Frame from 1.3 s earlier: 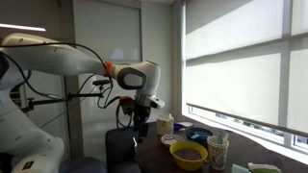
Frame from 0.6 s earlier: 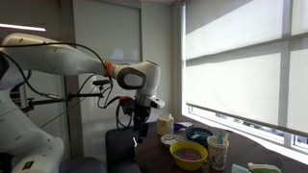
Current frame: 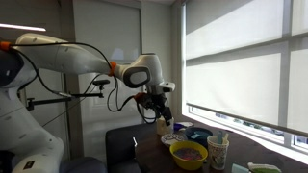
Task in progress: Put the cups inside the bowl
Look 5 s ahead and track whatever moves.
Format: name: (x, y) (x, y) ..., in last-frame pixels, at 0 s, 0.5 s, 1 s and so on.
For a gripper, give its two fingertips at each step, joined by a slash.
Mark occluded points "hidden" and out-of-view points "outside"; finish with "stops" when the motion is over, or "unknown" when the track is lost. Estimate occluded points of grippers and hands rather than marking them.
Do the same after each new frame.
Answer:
patterned white paper cups with utensils: (218, 152) (218, 152) (218, 152) (218, 152) (218, 152) (218, 152) (217, 151) (212, 128) (184, 114) (171, 120) (170, 129)
gripper: (167, 126)/(159, 119) (208, 123)/(196, 117) (228, 140)/(218, 132) (216, 144)/(211, 133) (220, 153)/(216, 140) (220, 156)/(218, 148) (219, 152)/(219, 151) (217, 132)/(217, 131) (185, 108)/(185, 108) (175, 120)/(175, 120) (173, 131)/(172, 130)

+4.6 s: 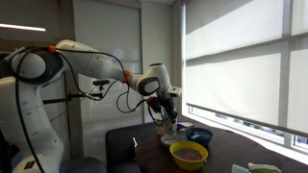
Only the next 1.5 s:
patterned white paper cups with utensils: (169, 123) (170, 131) stops
gripper: (174, 122)/(174, 122) (173, 132)/(173, 131) (174, 134)/(173, 134) (179, 125)/(175, 120)

